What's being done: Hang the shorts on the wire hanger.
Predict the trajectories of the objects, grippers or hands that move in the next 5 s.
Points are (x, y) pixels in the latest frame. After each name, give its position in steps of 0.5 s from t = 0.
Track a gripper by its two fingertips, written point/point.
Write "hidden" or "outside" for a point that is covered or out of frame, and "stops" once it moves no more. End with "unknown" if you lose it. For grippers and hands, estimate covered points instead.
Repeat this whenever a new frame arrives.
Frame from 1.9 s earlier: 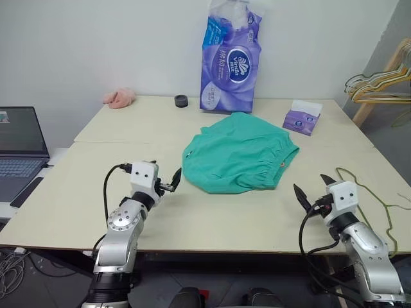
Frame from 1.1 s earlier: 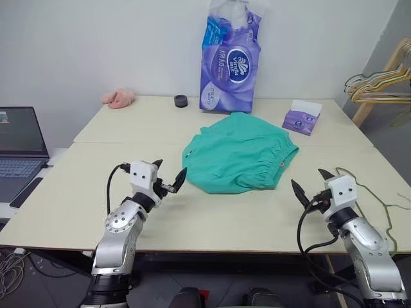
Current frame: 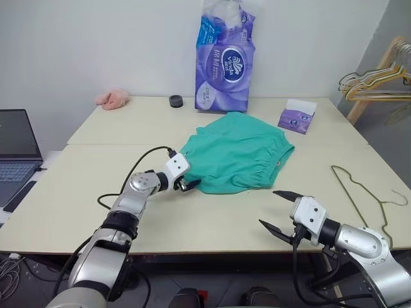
green shorts: (235, 154) (231, 153) (230, 156) (229, 159) (224, 191) (226, 204) (227, 215) (227, 218) (218, 221) stops
green wire hanger: (369, 203) (362, 198) (362, 198) (362, 198) (361, 198) (361, 198) (361, 198) (365, 200) (353, 191) (348, 190) (327, 181)
left gripper: (189, 163)/(202, 180) (202, 172)/(206, 175) (199, 178)/(203, 182) (196, 184)/(200, 188) (199, 231)/(201, 238) (200, 249)/(202, 256) (207, 255)/(204, 272) (231, 184)/(235, 214) (246, 189)/(247, 221) (252, 183)/(256, 215) (245, 173)/(250, 203)
right gripper: (259, 219)/(272, 192) (261, 197)/(274, 172) (258, 192)/(266, 177) (256, 187)/(258, 183) (278, 212)/(280, 208) (284, 230)/(286, 226) (293, 246)/(286, 230) (301, 190)/(318, 167) (356, 203)/(359, 198) (352, 202)/(356, 198) (336, 190)/(339, 186)

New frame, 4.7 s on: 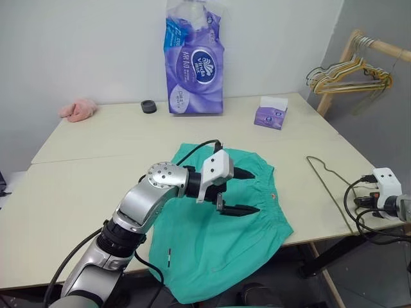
green wire hanger: (347, 190) (314, 176) (280, 162) (247, 150) (241, 150) (236, 150) (237, 153) (238, 163) (240, 172) (251, 173) (285, 174)
left gripper: (256, 177)/(261, 210) (238, 170)/(243, 199) (220, 164)/(226, 188) (205, 161)/(211, 182) (205, 172)/(209, 184) (205, 181)/(208, 186) (204, 180)/(206, 185) (203, 184)/(205, 189) (202, 187)/(204, 192) (203, 167)/(206, 178) (191, 145)/(196, 163)
right gripper: (354, 201)/(357, 198) (325, 182)/(327, 179) (296, 162)/(297, 159) (268, 145)/(268, 142) (261, 145)/(261, 142) (260, 149)/(261, 142) (274, 167)/(279, 145) (273, 180)/(277, 167) (273, 193)/(274, 189) (281, 196)/(283, 193) (303, 210)/(305, 207)

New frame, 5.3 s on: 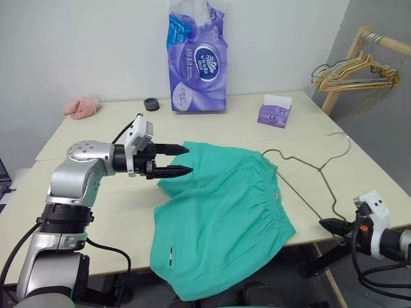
green shorts: (218, 220) (219, 220) (219, 220) (218, 219) (217, 217) (218, 216) (216, 213) (212, 214) (209, 217) stops
green wire hanger: (313, 178) (319, 192) (320, 201) (313, 196) (299, 186) (290, 172) (273, 154) (243, 155) (224, 164) (219, 170) (219, 171)
left gripper: (190, 151)/(193, 169) (188, 156)/(191, 176) (188, 159)/(190, 180) (189, 162)/(191, 182) (189, 160)/(192, 180) (190, 155)/(193, 174) (189, 134)/(196, 155) (193, 128)/(197, 154) (198, 146)/(198, 168) (195, 171)/(198, 179) (196, 176)/(200, 181)
right gripper: (319, 223)/(320, 220) (321, 237)/(323, 234) (321, 246)/(323, 244) (316, 240)/(318, 238) (301, 227)/(303, 225) (292, 211)/(294, 209) (282, 193)/(284, 191) (267, 191)/(268, 188) (257, 193)/(259, 189) stops

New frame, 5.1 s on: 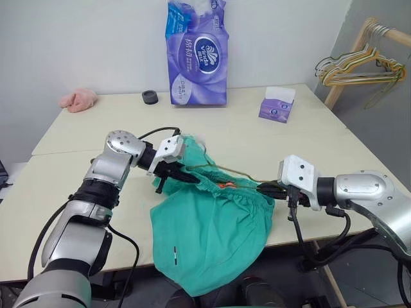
green shorts: (209, 217) (209, 217) (209, 217) (209, 216) (213, 218) (218, 218) (220, 218) (224, 218) (226, 213) (230, 211) (231, 211)
green wire hanger: (219, 171) (220, 170) (219, 169) (219, 169) (209, 173) (207, 178) (208, 179) (209, 180) (214, 178) (219, 178) (220, 179)
left gripper: (196, 176)/(200, 182) (198, 176)/(202, 182) (197, 176)/(201, 181) (196, 176)/(200, 181) (188, 180)/(192, 185) (186, 186)/(189, 191) (188, 186)/(191, 191) (189, 186)/(192, 191) (193, 184)/(196, 188) (199, 185)/(203, 189) (200, 186)/(204, 190)
right gripper: (256, 190)/(258, 186) (299, 202)/(303, 178) (280, 205)/(286, 191) (260, 209)/(263, 205) (274, 200)/(276, 198) (276, 205)/(279, 203) (278, 210)/(281, 207) (281, 205)/(283, 201) (266, 187)/(269, 183) (255, 188)/(260, 172) (260, 200)/(269, 168)

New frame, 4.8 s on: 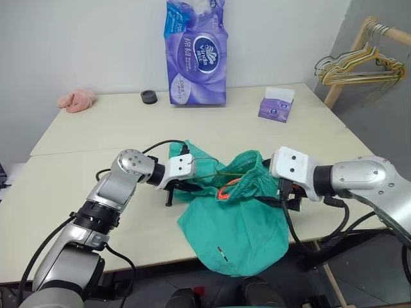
green wire hanger: (220, 178) (222, 181) (223, 182) (224, 178) (226, 173) (227, 167) (227, 166) (229, 164) (234, 167) (232, 167) (231, 157)
left gripper: (200, 185)/(203, 189) (201, 188)/(205, 191) (202, 188)/(205, 192) (198, 178)/(202, 187) (192, 160)/(197, 179) (182, 160)/(190, 186) (186, 158)/(195, 178) (187, 167)/(191, 171) (180, 163)/(183, 166) (179, 166)/(187, 175) (180, 141)/(194, 162)
right gripper: (253, 197)/(262, 162) (270, 206)/(279, 177) (267, 203)/(271, 190) (264, 197)/(267, 192) (265, 191)/(268, 187) (266, 187)/(269, 183) (267, 187)/(270, 183) (267, 186)/(270, 182) (275, 191)/(277, 187) (272, 191)/(275, 187) (267, 186)/(270, 182)

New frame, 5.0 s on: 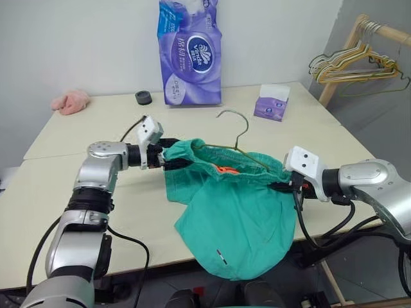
green shorts: (231, 206) (281, 196) (338, 186) (368, 201) (397, 215) (409, 223) (406, 219) (404, 215) (398, 211) (388, 228) hidden
green wire hanger: (231, 157) (316, 148) (396, 136) hidden hidden hidden hidden hidden hidden hidden hidden
left gripper: (180, 141)/(194, 162) (234, 133)/(244, 159) (291, 126)/(301, 157) (324, 122)/(334, 158) (357, 118)/(367, 159) (375, 114)/(385, 158) (381, 112)/(392, 156) (387, 109)/(398, 154) (385, 104)/(397, 148) (303, 100)/(324, 131) (200, 124)/(230, 138)
right gripper: (267, 186)/(270, 182) (322, 188)/(325, 184) (380, 191)/(383, 188) outside outside outside outside outside outside (305, 123)/(339, 106) (275, 134)/(304, 119)

